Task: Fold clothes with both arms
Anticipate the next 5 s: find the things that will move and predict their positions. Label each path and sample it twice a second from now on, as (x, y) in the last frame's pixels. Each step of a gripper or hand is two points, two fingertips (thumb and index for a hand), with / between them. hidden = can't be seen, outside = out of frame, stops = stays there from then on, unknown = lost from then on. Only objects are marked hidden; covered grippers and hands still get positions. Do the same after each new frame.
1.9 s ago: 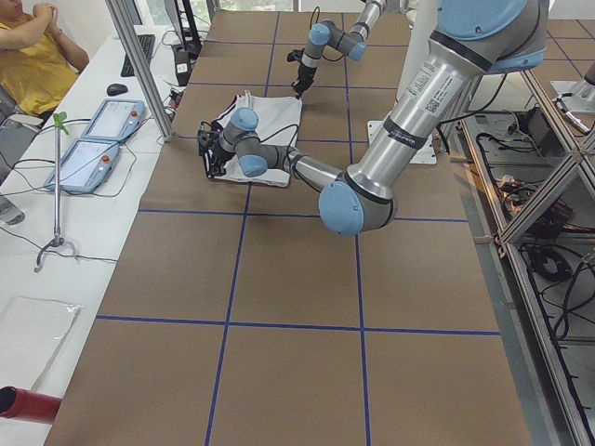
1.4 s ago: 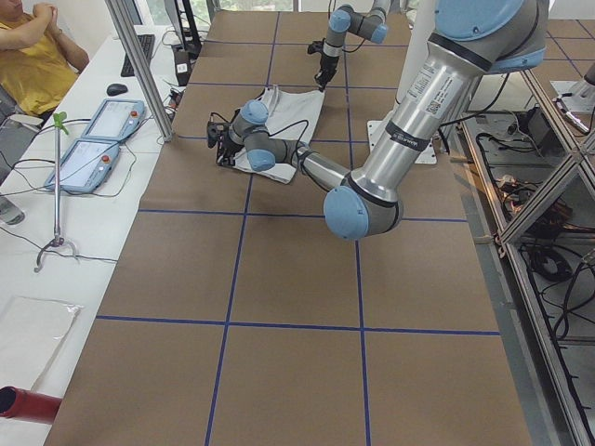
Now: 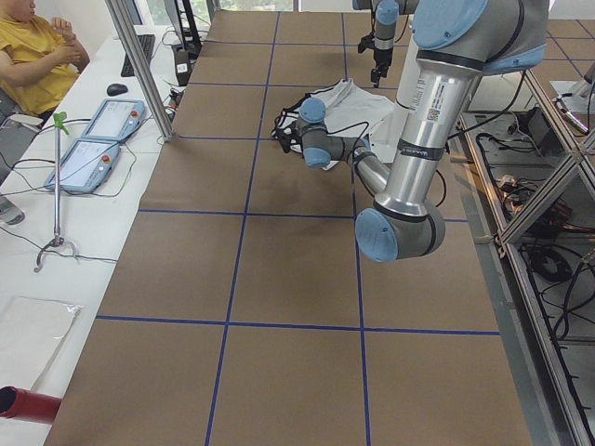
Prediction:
white T-shirt with black trim: (337, 121) (337, 121) (337, 121) (337, 121) (330, 123) (317, 126) (298, 133) (280, 139) (271, 142) stops
hand on the left: (73, 47)/(82, 53) (70, 44)/(77, 48) (66, 40)/(73, 42) (59, 35)/(66, 36) (58, 37)/(64, 39) (59, 42)/(66, 47) (47, 28)/(51, 29) (35, 15)/(37, 10) (35, 15)/(38, 10) (47, 26)/(53, 26) (55, 36)/(64, 38)
hand on the right: (58, 29)/(53, 20) (56, 30)/(52, 22) (55, 30)/(51, 25) (53, 28)/(47, 23) (55, 31)/(50, 25) (60, 37)/(57, 32) (58, 41)/(54, 40) (56, 46)/(51, 49) (56, 45)/(51, 49) (58, 38)/(53, 41) (58, 33)/(53, 34)
robot's left gripper: (304, 157)/(296, 139) (325, 163)/(315, 147) (331, 168)/(321, 154) (330, 169)/(324, 160) (317, 165)/(317, 164) (279, 160)/(279, 159) (221, 151)/(221, 150) (205, 147)/(205, 145) (217, 151)/(215, 136) (230, 156)/(227, 137) (233, 160)/(229, 140)
robot's right gripper: (377, 87)/(384, 78) (336, 81)/(349, 74) (324, 78)/(337, 71) (324, 78)/(338, 71) (323, 78)/(337, 71) (322, 77)/(336, 71) (322, 78)/(336, 71) (322, 80)/(336, 73) (319, 92)/(330, 84) (319, 109)/(320, 96) (320, 119)/(315, 105)

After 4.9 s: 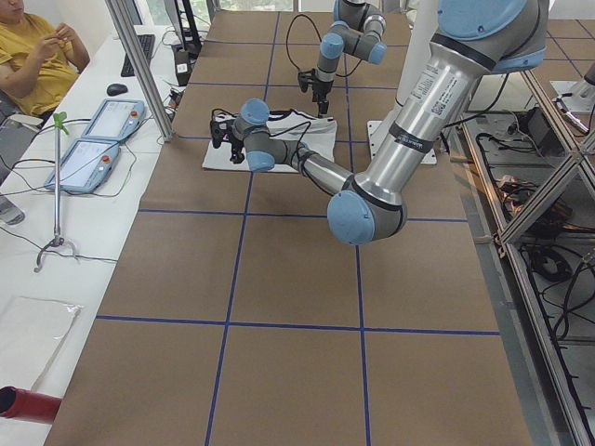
hand on the left: (56, 35)/(64, 38) (54, 36)/(62, 38) (53, 37)/(60, 38) (47, 33)/(54, 33) (40, 27)/(46, 26) (41, 28)/(47, 28) (42, 30)/(48, 29) (43, 31)/(50, 31) (45, 31)/(52, 32) stops
hand on the right: (59, 33)/(55, 34) (53, 32)/(48, 33) (47, 31)/(40, 31) (45, 27)/(39, 26) (45, 21)/(39, 19) (44, 22)/(39, 19) (43, 23)/(38, 20) (43, 24)/(39, 21) (48, 27)/(43, 24) stops
robot's right gripper: (320, 117)/(315, 103) (321, 127)/(314, 112) (323, 131)/(316, 115) (327, 132)/(319, 117) (325, 126)/(317, 111) (323, 111)/(315, 96) (322, 116)/(322, 102) (325, 123)/(334, 114) (325, 122)/(337, 116) (327, 123)/(337, 118) (332, 122)/(332, 121)

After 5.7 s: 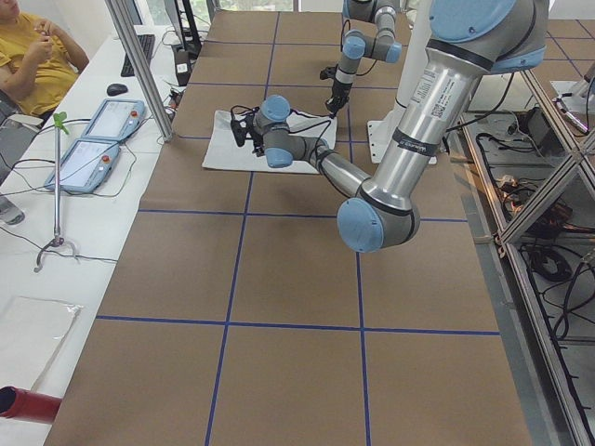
white T-shirt with black trim: (271, 142) (273, 141) (274, 140) (274, 140) (276, 140) (280, 140) (285, 139) (281, 139) (276, 139) (271, 138) (266, 138)
hand on the left: (46, 37)/(51, 39) (44, 35)/(50, 38) (42, 33)/(49, 37) (37, 30)/(44, 32) (35, 28)/(42, 29) (40, 28)/(47, 30) (44, 29)/(51, 31) (44, 28)/(50, 29) stops
hand on the right: (40, 28)/(35, 27) (46, 32)/(40, 32) (51, 36)/(46, 36) (47, 32)/(42, 31) (45, 28)/(39, 26) stops
robot's left gripper: (253, 152)/(247, 133) (305, 159)/(295, 142) (330, 170)/(320, 156) (337, 171)/(328, 159) (336, 169)/(333, 164) (336, 165)/(335, 164) (348, 151)/(347, 150) (347, 136)/(347, 136) (315, 129)/(315, 129) (278, 136)/(278, 136) (250, 145)/(250, 145)
robot's right gripper: (332, 118)/(333, 118) (334, 113)/(334, 113) (335, 113)/(335, 113) (335, 113)/(336, 113) (335, 114)/(336, 113) (337, 114)/(337, 114) (345, 113)/(346, 113) (337, 100)/(338, 100) (303, 93)/(304, 93) (273, 96)/(274, 96) (254, 103)/(254, 103)

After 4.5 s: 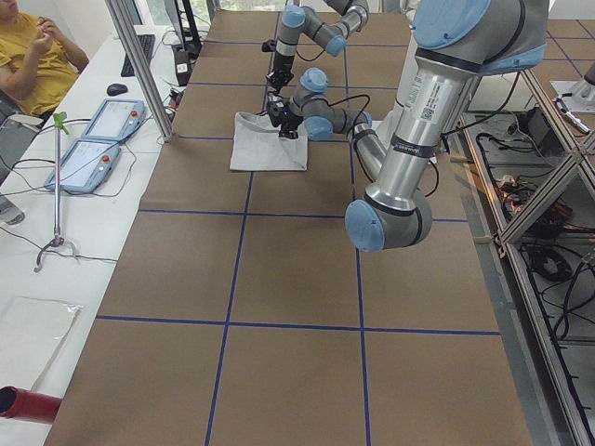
robot's left gripper: (281, 135)/(281, 135) (253, 144)/(252, 144) (229, 161)/(226, 150) (226, 164)/(224, 149) (232, 178)/(235, 162) (223, 208)/(233, 191) (215, 237)/(231, 219) (205, 268)/(226, 246) (202, 283)/(224, 260) (204, 289)/(225, 262) (204, 288)/(224, 261)
robot's right gripper: (276, 96)/(277, 96) (255, 102)/(256, 102) (235, 104)/(241, 102) (227, 92)/(240, 85) (244, 69)/(252, 61) (259, 43)/(262, 34) (270, 25)/(272, 17) (283, 20)/(284, 12) stops

